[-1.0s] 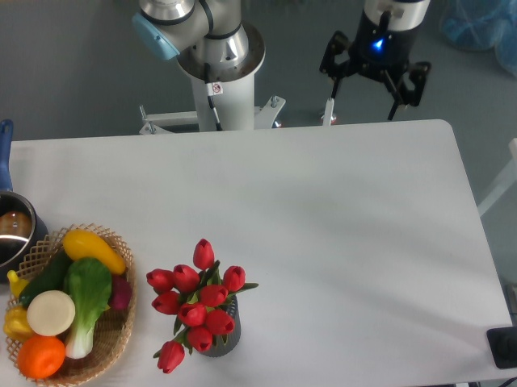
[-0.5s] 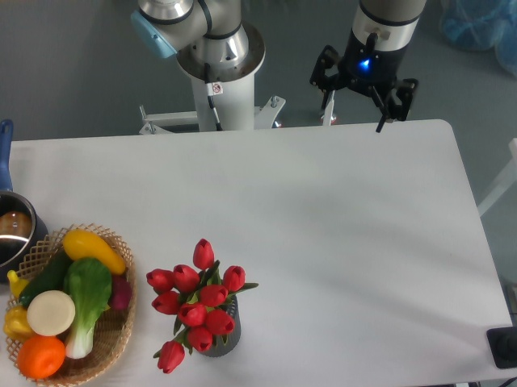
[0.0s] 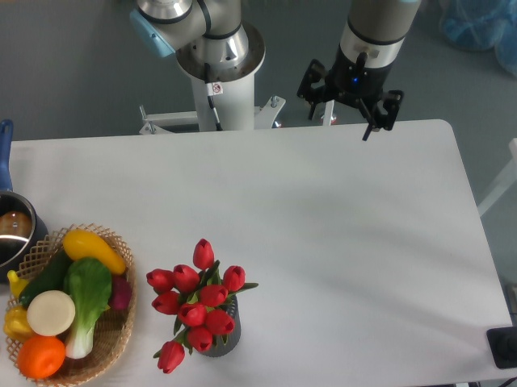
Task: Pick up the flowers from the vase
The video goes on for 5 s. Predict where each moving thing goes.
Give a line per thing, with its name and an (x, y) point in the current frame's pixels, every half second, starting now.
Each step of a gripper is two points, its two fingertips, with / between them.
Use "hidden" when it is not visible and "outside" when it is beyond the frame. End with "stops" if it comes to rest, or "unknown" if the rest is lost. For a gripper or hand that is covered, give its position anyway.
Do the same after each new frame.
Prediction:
bouquet of red tulips: (200, 306) (200, 306) (200, 306) (200, 306) (200, 306) (200, 306) (200, 307) (200, 307) (200, 307) (201, 310) (208, 313)
gripper: (361, 136)/(312, 117) (348, 171)/(299, 157) (327, 192)/(278, 179) (281, 232)/(232, 209) (242, 277)/(199, 241) (235, 287)/(195, 248) (233, 292)/(194, 253) (242, 296)/(202, 257) (240, 307)/(200, 268) (214, 294)/(214, 294) (223, 290)/(223, 290)

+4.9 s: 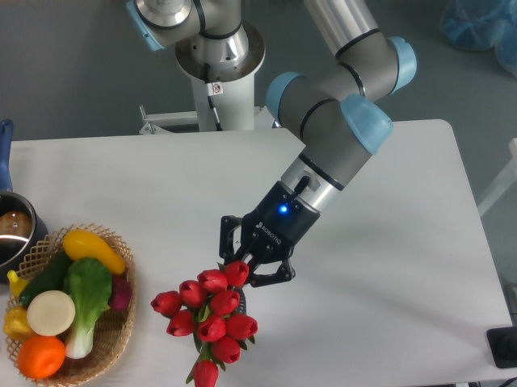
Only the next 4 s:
bouquet of red tulips: (210, 316) (203, 302) (196, 287) (201, 264) (224, 254) (274, 238) (326, 231) (358, 231) (376, 231)
gripper: (222, 291)/(222, 291) (220, 277)/(220, 277) (205, 255)/(205, 255) (211, 233)/(211, 233) (229, 226)/(229, 226) (270, 207)/(270, 207) (322, 206)/(322, 206) (357, 213)/(357, 213) (372, 192)/(372, 192)

